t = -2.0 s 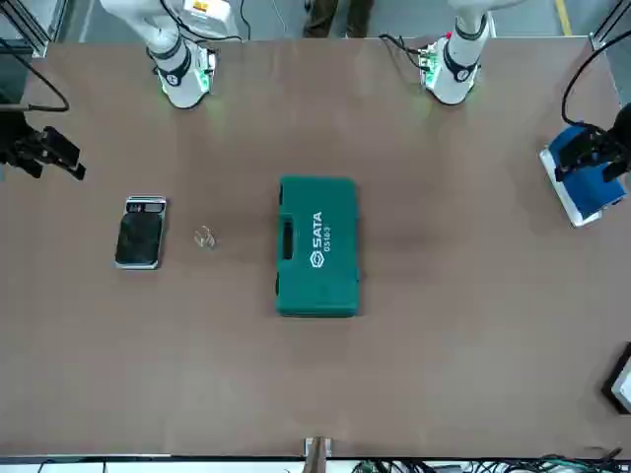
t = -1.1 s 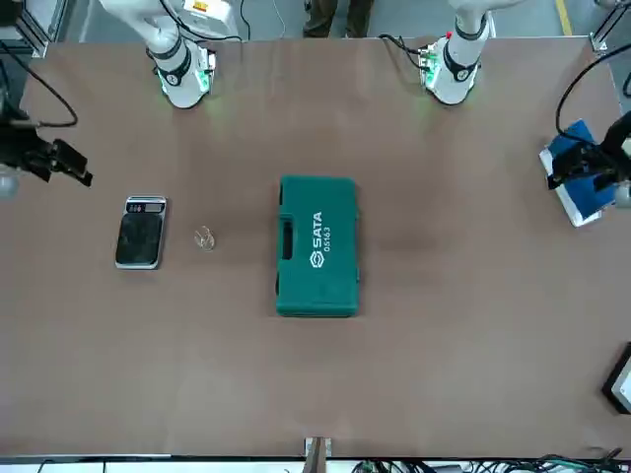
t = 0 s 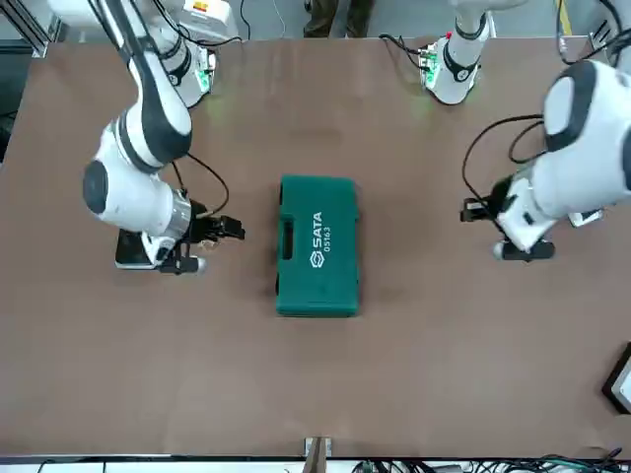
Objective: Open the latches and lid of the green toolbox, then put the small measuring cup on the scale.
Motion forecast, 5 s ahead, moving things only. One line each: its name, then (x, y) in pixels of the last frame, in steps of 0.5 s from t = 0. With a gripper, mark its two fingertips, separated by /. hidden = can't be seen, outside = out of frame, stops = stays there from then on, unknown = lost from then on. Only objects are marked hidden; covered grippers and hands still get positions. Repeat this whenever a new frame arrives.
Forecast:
left gripper: (243, 238)/(245, 231) (261, 240)/(262, 231) (275, 241)/(275, 232) (282, 240)/(282, 231) (283, 240)/(283, 234) (283, 242)/(283, 237) (284, 245)/(284, 240) (287, 245)/(287, 240) (292, 242)/(292, 237) (302, 235)/(302, 230) (313, 226)/(313, 221)
right gripper: (461, 221)/(460, 212) (437, 214)/(435, 205) (424, 208)/(422, 200) (415, 216)/(413, 208) (407, 220)/(405, 212) (401, 223)/(399, 215) (402, 224)/(400, 216) (406, 227)/(405, 219) stops

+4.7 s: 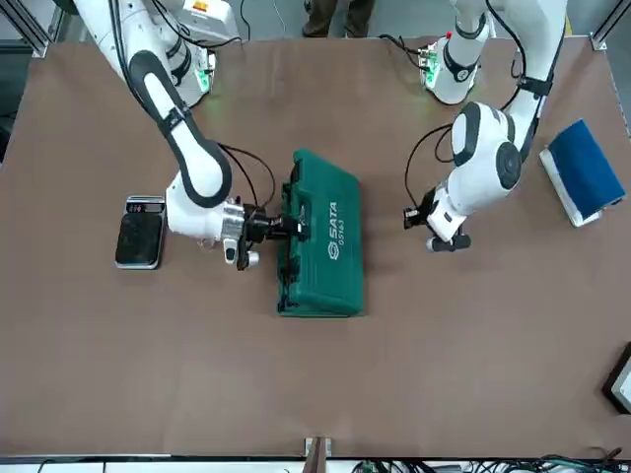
green toolbox: (322, 238) (323, 238) (324, 238) (324, 239) (326, 239) (342, 240) (352, 240) (353, 241) stops
left gripper: (307, 233)/(307, 228) (316, 221)/(316, 216) (326, 210)/(326, 205) (339, 197)/(339, 192) (354, 181)/(354, 176) (365, 174)/(367, 169) (366, 177)/(368, 171) (341, 189)/(343, 183) (303, 205)/(304, 198) (227, 218)/(229, 209) (166, 208)/(169, 198)
right gripper: (405, 229)/(404, 221) (406, 232)/(404, 224) (406, 236)/(404, 228) (402, 236)/(401, 228) (401, 233)/(400, 225) (405, 230)/(403, 222) (409, 229)/(408, 221) (411, 229)/(410, 221) (412, 228)/(411, 220) (422, 227)/(421, 219) (424, 228)/(423, 220)

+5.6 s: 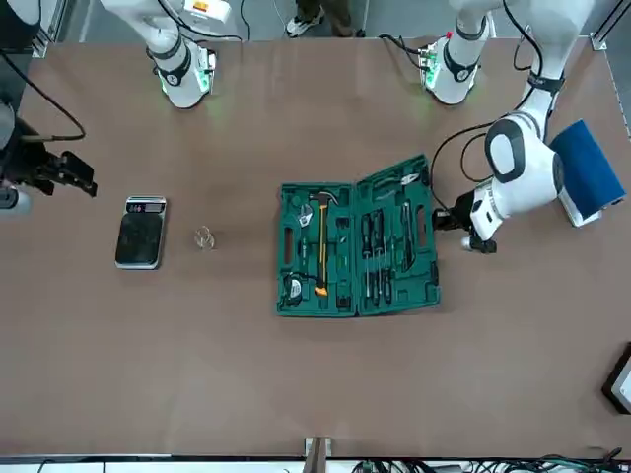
left gripper: (94, 196)/(97, 185) (145, 213)/(148, 202) (183, 225)/(186, 212) (206, 233)/(209, 219) (214, 239)/(220, 224) (215, 244)/(222, 229) (216, 245)/(223, 230) (215, 245)/(222, 230) (213, 245)/(220, 230) (210, 245)/(217, 231) (208, 245)/(215, 232)
right gripper: (427, 230)/(426, 222) (427, 235)/(426, 227) (428, 240)/(427, 232) (427, 243)/(426, 236) (427, 244)/(426, 236) (427, 244)/(426, 236) (438, 244)/(437, 237) (468, 236)/(467, 229) (506, 219)/(504, 211) (524, 200)/(522, 191) (530, 180)/(528, 170)

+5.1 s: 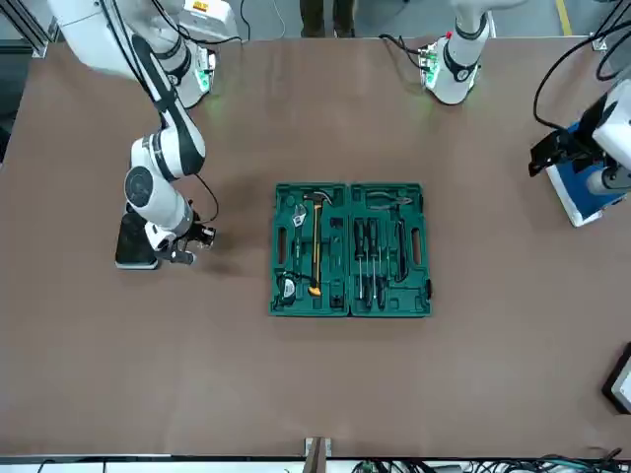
small clear measuring cup: (205, 238) (205, 239) (201, 237) (174, 236) (140, 240) (123, 241) (130, 241) (136, 243) stops
left gripper: (207, 245)/(214, 233) (207, 245)/(214, 233) (204, 243)/(210, 231) (177, 241)/(184, 229) (143, 243)/(150, 231) (125, 243)/(132, 232) (131, 243)/(138, 232) (132, 245)/(140, 227) (130, 242)/(137, 224) (125, 237)/(132, 220) (117, 230)/(120, 213)
right gripper: (531, 176)/(529, 166) (530, 175)/(527, 165) (529, 179)/(527, 169) (529, 179)/(527, 169) (528, 181)/(525, 170) (527, 182)/(524, 171) (527, 182)/(524, 171) (531, 191)/(528, 180) (531, 192)/(528, 181) (532, 193)/(529, 182) (536, 194)/(533, 183)

